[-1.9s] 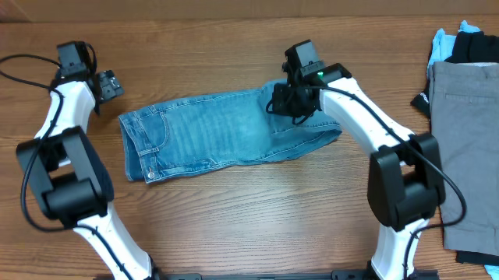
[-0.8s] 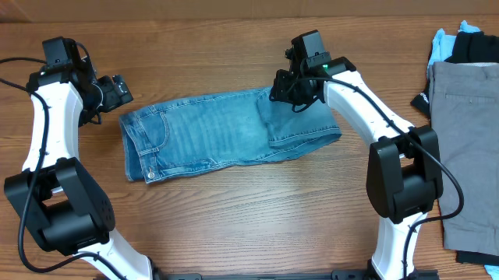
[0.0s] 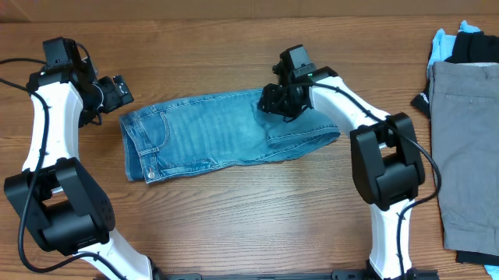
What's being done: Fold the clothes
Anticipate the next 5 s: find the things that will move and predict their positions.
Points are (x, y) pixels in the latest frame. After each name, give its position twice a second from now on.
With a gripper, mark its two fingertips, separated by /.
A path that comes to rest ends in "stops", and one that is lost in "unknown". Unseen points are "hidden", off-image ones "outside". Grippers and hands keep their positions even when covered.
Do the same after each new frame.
blue denim jeans: (226, 129) (226, 129) (226, 129) (226, 129) (226, 129) (226, 129) (223, 129) (216, 130) (226, 129) (236, 127) (245, 126)
robot's right gripper: (260, 107)/(274, 109) (272, 111)/(292, 115) (274, 142)/(279, 143) (286, 132)/(303, 135) (338, 84)/(372, 93) (312, 106)/(337, 112) (302, 112)/(320, 115) (309, 113)/(309, 113) (353, 102)/(353, 102) (311, 105)/(312, 105) (265, 122)/(271, 121)

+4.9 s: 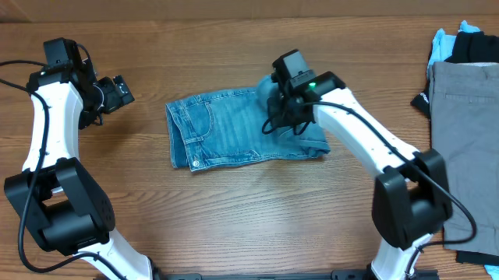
blue denim jeans: (245, 126) (244, 126) (243, 126) (242, 126) (242, 126) (244, 126) (246, 125) (265, 116) (268, 114) (271, 116) (272, 113)
robot's left gripper: (98, 116)/(130, 98) (98, 117)/(130, 98) (98, 116)/(130, 98) (97, 116)/(130, 98) (97, 116)/(130, 98) (97, 116)/(130, 98) (97, 116)/(130, 98) (98, 118)/(131, 99) (98, 117)/(130, 99) (102, 118)/(134, 100) (135, 108)/(166, 96)
robot's right gripper: (276, 118)/(277, 118) (245, 123)/(256, 122) (290, 105)/(290, 105) (266, 148)/(267, 149) (278, 105)/(282, 107) (262, 98)/(266, 99) (262, 95)/(267, 98) (300, 71)/(310, 80) (282, 93)/(291, 100) (279, 129)/(281, 131) (289, 68)/(313, 81)

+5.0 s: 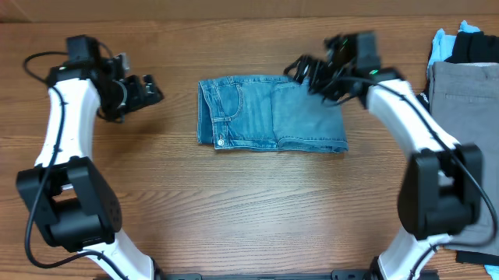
blue denim jeans: (272, 113) (272, 113) (272, 113) (273, 113) (259, 109) (244, 98) (263, 91) (279, 94) (290, 100) (301, 106) (311, 111)
robot's left gripper: (135, 108)/(166, 96) (174, 104)/(205, 100) (196, 109)/(220, 107) (212, 108)/(228, 108) (205, 113)/(206, 112) (197, 73)/(198, 73) (259, 62)/(261, 62) (276, 66)/(280, 67) (289, 86)/(293, 87) (315, 111)/(323, 114) (325, 123)/(338, 130)
robot's right gripper: (289, 68)/(313, 81) (330, 65)/(357, 82) (331, 67)/(359, 83) (331, 70)/(360, 86) (315, 87)/(344, 100) (277, 108)/(306, 116) (269, 117)/(296, 126) (271, 116)/(296, 127) (317, 86)/(339, 103) (344, 80)/(362, 100) (355, 73)/(373, 93)

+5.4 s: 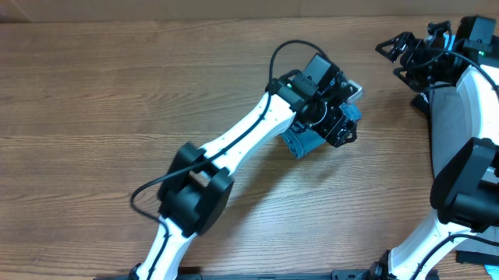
blue denim jeans: (313, 111) (313, 111) (315, 110) (318, 112) (326, 116) (338, 121) (341, 121) (342, 123) (352, 126) (369, 127) (376, 126)
robot's left gripper: (332, 118)/(355, 137) (285, 71)/(315, 94) (264, 94)/(290, 105) (266, 105)/(291, 116) (258, 108)/(285, 121) (256, 107)/(283, 120) (245, 101)/(273, 115) stops
robot's right gripper: (377, 49)/(394, 70) (354, 62)/(373, 82) (334, 84)/(352, 96) (334, 108)/(345, 115) (354, 125)/(355, 125) (366, 128)/(398, 140) (355, 78)/(365, 83) (317, 130)/(317, 130) (329, 151)/(329, 151) (381, 134)/(384, 136) (377, 102)/(380, 105)

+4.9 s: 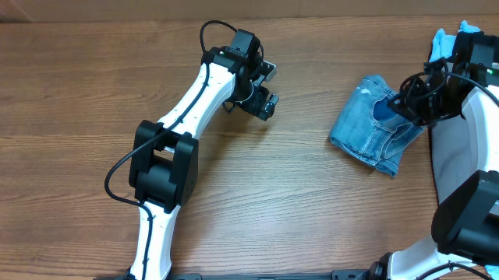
blue denim jeans: (376, 126) (378, 126) (380, 125) (381, 125) (382, 125) (383, 125) (384, 125) (384, 125) (372, 114) (257, 47) (144, 53)
robot's left gripper: (243, 99)/(272, 113) (244, 99)/(272, 113) (244, 99)/(272, 112) (285, 76)/(307, 90) (345, 99)/(364, 119) (331, 113)/(354, 124) (343, 114)/(363, 126) (352, 128)/(363, 132) (336, 110)/(342, 111) (219, 61)/(225, 58) (118, 77)/(122, 71)
robot's right gripper: (385, 103)/(389, 107) (359, 125)/(363, 130) (381, 130)/(381, 137) (408, 97)/(413, 118) (422, 86)/(432, 107) (420, 91)/(431, 112) (420, 95)/(434, 118) (419, 100)/(434, 123) stops

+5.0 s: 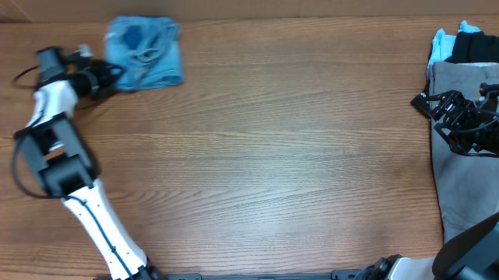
blue denim jeans: (144, 53) (88, 60) (77, 54) (77, 54) (77, 54) (80, 53) (87, 53) (91, 54) stops
robot's left gripper: (118, 77)/(122, 71) (57, 90)/(62, 83) (42, 71)/(58, 61) (26, 71)/(48, 55) (11, 30)/(30, 19) (76, 66)/(86, 60) (82, 61)/(93, 56) (101, 58)/(112, 53) (113, 72)/(121, 69) (106, 76)/(121, 69) (97, 91)/(97, 91)
robot's right gripper: (419, 102)/(436, 125) (418, 105)/(434, 129) (414, 112)/(430, 139) stops

